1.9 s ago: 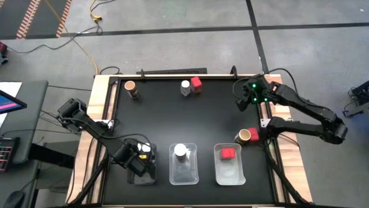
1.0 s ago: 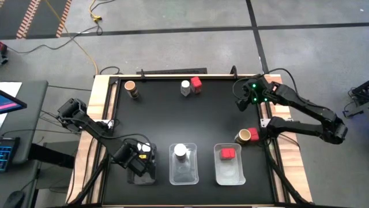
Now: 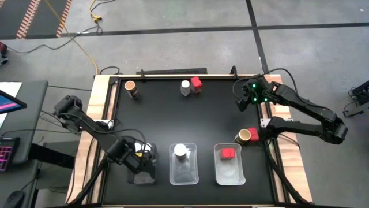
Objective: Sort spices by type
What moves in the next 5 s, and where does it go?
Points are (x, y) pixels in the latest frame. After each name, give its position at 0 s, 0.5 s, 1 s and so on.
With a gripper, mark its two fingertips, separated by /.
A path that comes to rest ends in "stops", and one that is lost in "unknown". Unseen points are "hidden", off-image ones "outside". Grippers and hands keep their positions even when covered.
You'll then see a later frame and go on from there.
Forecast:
robot's left gripper: (127, 160)/(138, 160) (126, 156)/(136, 156) (137, 137)/(146, 138) (138, 106)/(147, 109) (142, 85)/(149, 91) (143, 92)/(148, 99) (133, 93)/(138, 99) stops
robot's right gripper: (235, 102)/(244, 95) (235, 102)/(244, 95) (235, 102)/(244, 95) (229, 93)/(239, 89) (213, 87)/(220, 82) (197, 85)/(205, 79) (181, 79)/(189, 72) (177, 81)/(184, 73) (187, 75)/(197, 67) (192, 70)/(203, 66) (191, 79)/(202, 74)

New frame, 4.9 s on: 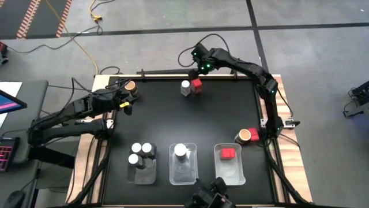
spice jar with red lid: (196, 85) (196, 85) (196, 85) (196, 85) (197, 83) (201, 77) (223, 91) (242, 112) (241, 139) (234, 163) (230, 168)
robot's left gripper: (131, 94)/(137, 99) (132, 93)/(138, 98) (132, 93)/(138, 98) (132, 94)/(138, 98) (132, 94)/(138, 98) (132, 93)/(138, 99) (136, 94)/(142, 100) (151, 106)/(155, 114) (155, 111)/(158, 119) stops
robot's right gripper: (192, 77)/(203, 72) (191, 84)/(201, 79) (191, 86)/(201, 81) (189, 89)/(199, 84) (192, 89)/(199, 85) (197, 83)/(203, 79) (218, 91)/(223, 84) (244, 117)/(246, 109) (245, 145)/(244, 135) (237, 170)/(237, 160) (231, 176)/(231, 166)

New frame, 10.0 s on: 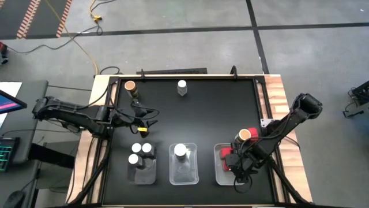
robot's left gripper: (155, 112)/(158, 121) (155, 112)/(158, 121) (155, 112)/(158, 121) (155, 112)/(158, 121) (155, 112)/(158, 121) (155, 112)/(158, 121) (155, 112)/(158, 121) (155, 112)/(158, 120) (154, 110)/(159, 117) (151, 97)/(158, 100) (148, 89)/(155, 93)
robot's right gripper: (231, 172)/(230, 161) (231, 172)/(230, 161) (230, 171)/(229, 160) (229, 173)/(228, 163) (231, 172)/(230, 161) (231, 173)/(230, 160) (234, 172)/(233, 157) (244, 154)/(245, 140) (238, 134)/(243, 121) (237, 122)/(245, 111) (236, 116)/(245, 107)

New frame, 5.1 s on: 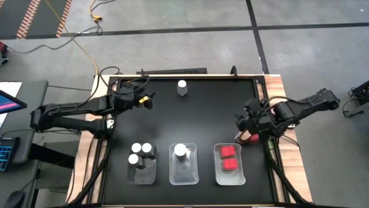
spice bottle with tan cap: (132, 90) hidden (132, 90) (132, 90) (132, 90) (132, 90) (132, 90) (132, 90) (132, 90) (141, 94) (157, 101)
robot's left gripper: (147, 88)/(155, 92) (143, 80)/(152, 84) (130, 71)/(141, 73) (130, 79)/(140, 83) (129, 80)/(138, 85) (127, 85)/(136, 90) (128, 87)/(137, 91) (128, 88)/(137, 91) (129, 88)/(136, 92) (130, 82)/(137, 86) (146, 81)/(152, 90)

